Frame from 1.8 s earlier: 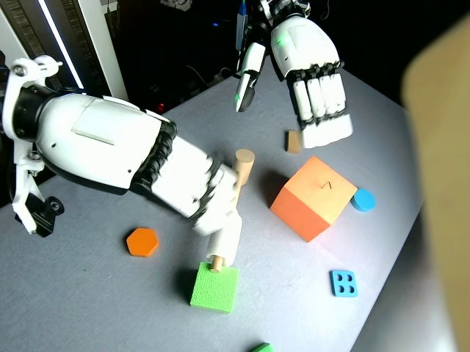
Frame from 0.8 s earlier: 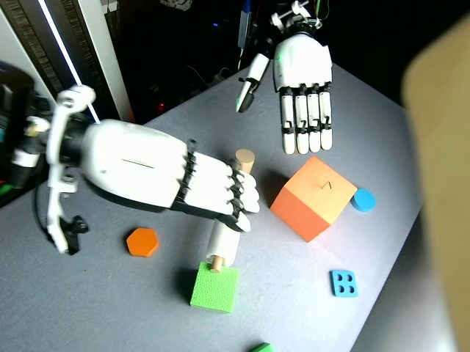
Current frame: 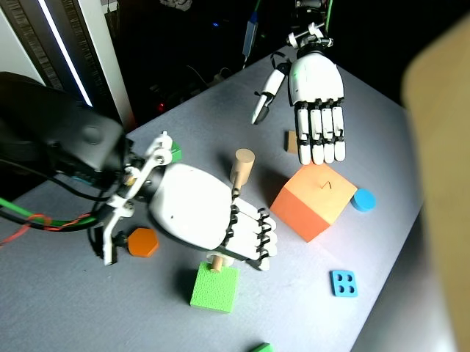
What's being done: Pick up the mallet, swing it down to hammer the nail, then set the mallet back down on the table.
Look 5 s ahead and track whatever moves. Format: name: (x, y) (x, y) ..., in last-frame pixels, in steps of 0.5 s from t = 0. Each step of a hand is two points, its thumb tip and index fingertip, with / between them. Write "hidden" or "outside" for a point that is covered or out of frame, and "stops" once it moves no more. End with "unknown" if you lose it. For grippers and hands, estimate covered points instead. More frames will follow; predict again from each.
wooden mallet with white grip: (231, 210) (230, 210) (229, 210) (230, 210) (231, 210) (226, 208) (219, 205) (211, 201) (226, 195) (240, 188) (257, 187)
left robot hand: (219, 216)/(273, 223) (223, 220)/(275, 225) (224, 229)/(273, 238) (233, 222)/(281, 233) (236, 220)/(277, 230) (230, 217)/(261, 223) (221, 211)/(242, 212) (213, 205)/(224, 202) (234, 198)/(247, 194) (255, 190)/(270, 186) (271, 189)/(287, 185)
right robot hand: (255, 122)/(305, 163) (257, 126)/(306, 165) (255, 131)/(304, 172) (253, 133)/(305, 173) (253, 133)/(305, 173) (254, 133)/(306, 172) stops

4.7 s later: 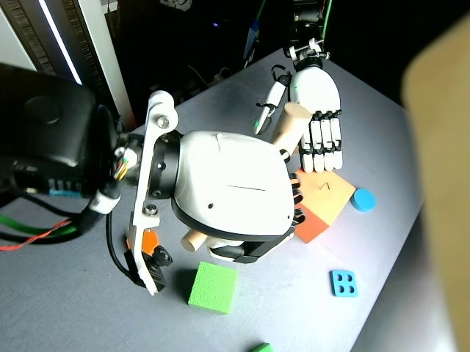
wooden mallet with white grip: (246, 186) (265, 188) (284, 190) (304, 188) (313, 190) (303, 203) (272, 201) (233, 191) (223, 185) (235, 191) (236, 197)
thin metal nail: (329, 185) hidden hidden hidden hidden hidden hidden (317, 188) stops
left robot hand: (263, 187)/(279, 183) (277, 190)/(293, 185) (290, 192)/(307, 187) (306, 189)/(323, 185) (316, 192)/(332, 189) (305, 205)/(322, 201) (275, 202)/(291, 198) (237, 190)/(252, 189) (227, 181)/(240, 184) (238, 188)/(250, 192) (240, 192)/(255, 202)
right robot hand: (257, 133)/(308, 172) (257, 133)/(308, 172) (257, 133)/(308, 172) (257, 133)/(308, 172) (257, 133)/(308, 172) (258, 133)/(308, 172) (258, 133)/(308, 172) (258, 133)/(308, 172) (262, 129)/(313, 169) (257, 116)/(308, 159) (250, 104)/(299, 149)

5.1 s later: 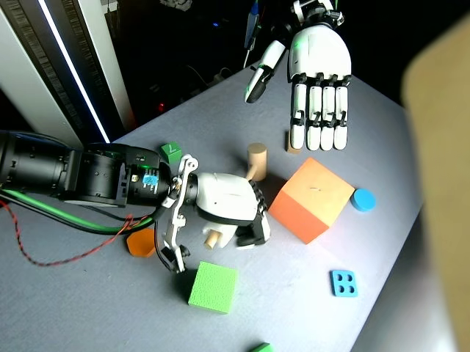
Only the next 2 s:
wooden mallet with white grip: (236, 198) (235, 210) stops
left robot hand: (239, 192)/(256, 204) (236, 194)/(270, 213) (235, 186)/(281, 200) (197, 161)/(251, 202) (170, 176)/(209, 205)
right robot hand: (248, 101)/(297, 147) (249, 100)/(297, 145) (246, 99)/(295, 145) (243, 98)/(288, 144) (245, 102)/(283, 130)

